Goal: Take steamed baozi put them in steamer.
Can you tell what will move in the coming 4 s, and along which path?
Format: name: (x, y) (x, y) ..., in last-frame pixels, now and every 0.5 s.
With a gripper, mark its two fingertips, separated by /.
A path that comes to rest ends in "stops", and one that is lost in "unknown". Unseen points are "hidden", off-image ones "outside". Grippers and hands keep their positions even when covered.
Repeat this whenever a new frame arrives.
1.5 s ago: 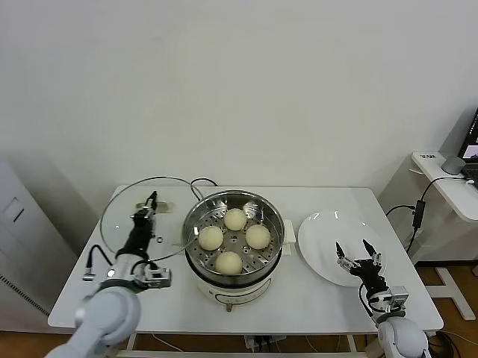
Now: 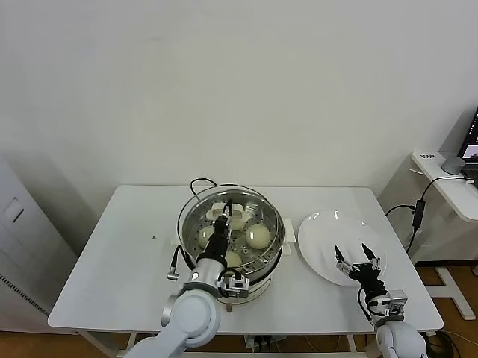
robot's left gripper: (238, 202)/(238, 203) (243, 206)/(243, 208) (244, 207)/(244, 209) (241, 210)/(241, 212) (232, 206)/(240, 224) (173, 173)/(206, 190) (121, 202)/(154, 206) (117, 229)/(147, 232) (121, 237)/(150, 239)
robot's right gripper: (366, 249)/(341, 250) (367, 250)/(342, 251) (368, 252)/(343, 253) (367, 253)/(342, 254) (365, 249)/(340, 250) (373, 243)/(347, 243) (381, 243)/(354, 243) (385, 249)/(358, 248) (385, 251)/(358, 250)

